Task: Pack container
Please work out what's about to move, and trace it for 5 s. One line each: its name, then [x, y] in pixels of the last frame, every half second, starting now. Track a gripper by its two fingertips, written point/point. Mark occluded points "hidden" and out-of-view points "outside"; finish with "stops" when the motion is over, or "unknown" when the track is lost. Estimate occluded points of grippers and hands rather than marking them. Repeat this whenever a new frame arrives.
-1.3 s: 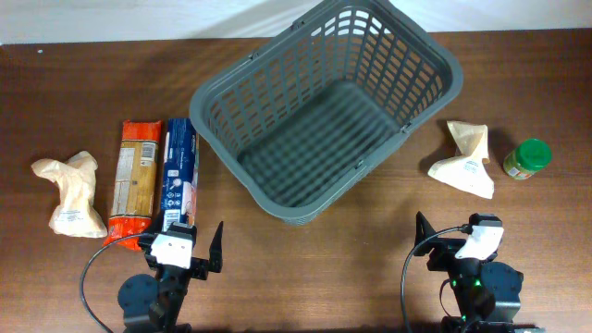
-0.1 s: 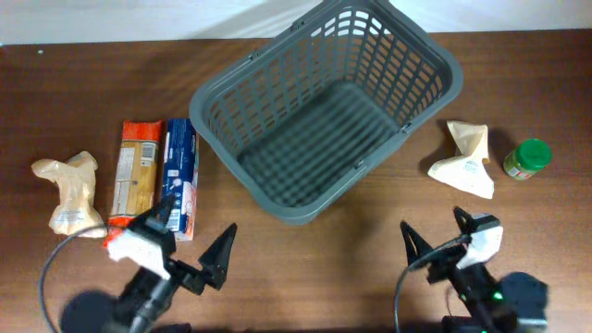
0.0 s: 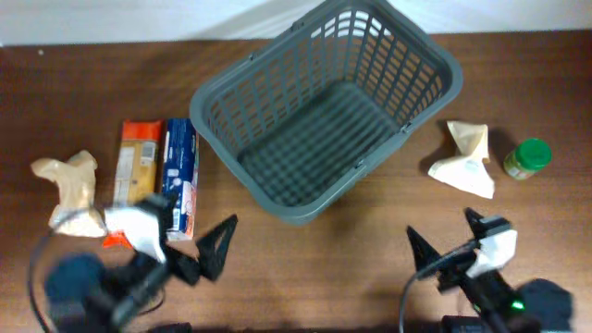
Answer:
gray plastic basket: [326, 109] [326, 109] [326, 109] [326, 109] [333, 102] [339, 95] [345, 91] [345, 91] [324, 89] [314, 89] [314, 89]
left gripper: [176, 191]/[235, 215] [220, 190]/[275, 199] [265, 190]/[316, 183] [310, 190]/[356, 166] [310, 185]/[356, 161] [268, 159]/[306, 173] [211, 133]/[236, 191] [182, 149]/[186, 198] [147, 141]/[151, 187] [148, 129]/[154, 169] [170, 128]/[189, 170]
right gripper: [408, 227]/[466, 208] [411, 179]/[453, 162] [415, 132]/[440, 116] [418, 85]/[427, 70] [428, 105]/[436, 88] [442, 99]/[449, 76] [458, 86]/[464, 55] [469, 88]/[480, 60] [469, 92]/[485, 59] outside outside

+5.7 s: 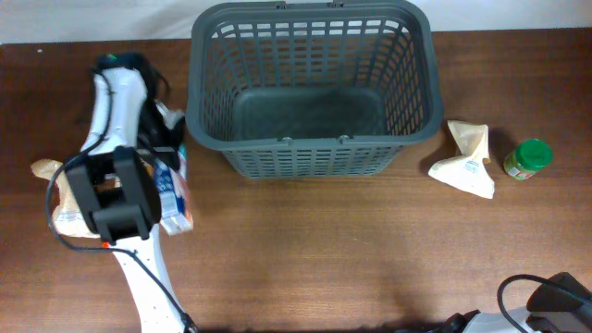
blue tissue pack: [169, 174] [121, 67] [282, 64] [311, 94] [310, 102] stops
orange spaghetti packet: [134, 185] [134, 185] [134, 185] [134, 185] [134, 185] [134, 185] [133, 185] [127, 160] [111, 30] [260, 78] [316, 104]
left gripper: [153, 153]/[181, 148] [100, 67]/[137, 61] [273, 51]/[281, 78] [307, 70]/[309, 102] [246, 102]/[261, 129] [170, 136]/[201, 155] [122, 162]/[157, 176] [112, 152]/[140, 161] [94, 35]/[128, 39] [253, 68]/[265, 92] [258, 102]/[270, 128]

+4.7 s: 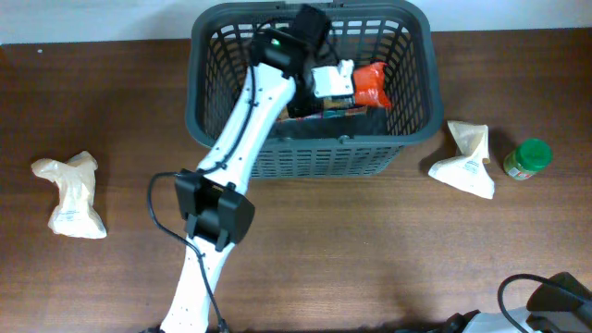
orange spaghetti packet: [320, 98] [313, 108] [305, 119] [301, 125] stops
beige pouch: [72, 195] [72, 195] [72, 195] [72, 195] [73, 194] [78, 132] [181, 41] [337, 77] [347, 130] stops
left gripper: [316, 81]/[320, 113] [220, 116]/[236, 138] [123, 150]/[153, 163] [63, 179]/[100, 186] [62, 189]/[91, 195] [67, 132]/[84, 135] [167, 47]/[177, 60] [318, 74]/[320, 92] [255, 69]/[259, 92] [128, 11]/[134, 46] [90, 39]/[104, 73]

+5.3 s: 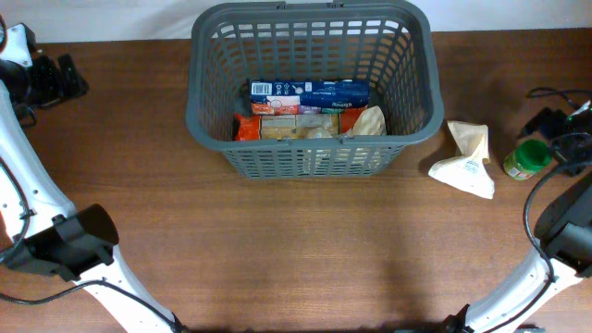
green-lidded jar: [527, 159] [527, 159] [528, 160] [552, 119] [401, 38] [339, 80] [327, 110] stops
beige pouch: [464, 162] [464, 162] [464, 162] [464, 162] [464, 162] [464, 162] [464, 162] [464, 162] [471, 146] [503, 68] [479, 37]
right gripper: [521, 132]/[561, 168] [509, 141]/[542, 180] [512, 150]/[538, 180] [534, 111]/[562, 140] [381, 54]/[408, 45] [320, 78]/[352, 79] [344, 109]/[381, 123] [403, 131]/[442, 149] [460, 133]/[496, 156] [508, 59]/[524, 83] [495, 21]/[500, 47]

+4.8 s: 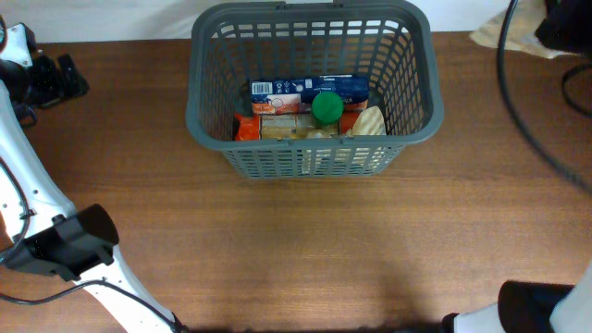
beige pouch: [523, 20] [414, 63] [304, 106] [261, 123] stops
left gripper: [67, 56]/[86, 90] [67, 56]/[86, 90] [67, 56]/[86, 90] [67, 56]/[86, 90] [67, 56]/[86, 90] [67, 56]/[86, 90] [67, 56]/[86, 90] [67, 56]/[86, 90] [67, 55]/[86, 90] [70, 50]/[97, 87] [42, 46]/[144, 67]
right gripper: [536, 14]/[540, 39] [433, 32]/[440, 58] [330, 50]/[341, 77] [395, 71]/[439, 89] [517, 141]/[583, 154] [530, 209]/[590, 227] [495, 182]/[571, 191] [431, 197]/[489, 200] [424, 210]/[481, 214] stops

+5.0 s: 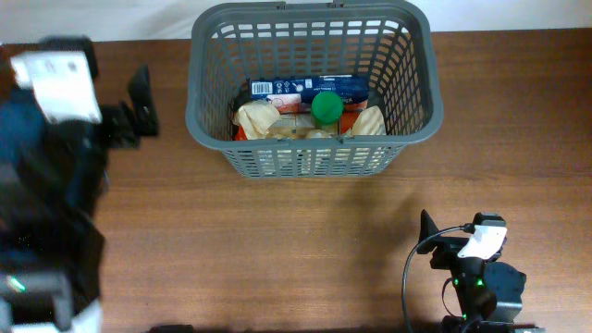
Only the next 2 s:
left gripper: [42, 46]/[144, 67] [126, 191]/[196, 191] [138, 199]/[203, 199] [147, 204]/[209, 205] [147, 204]/[209, 205]

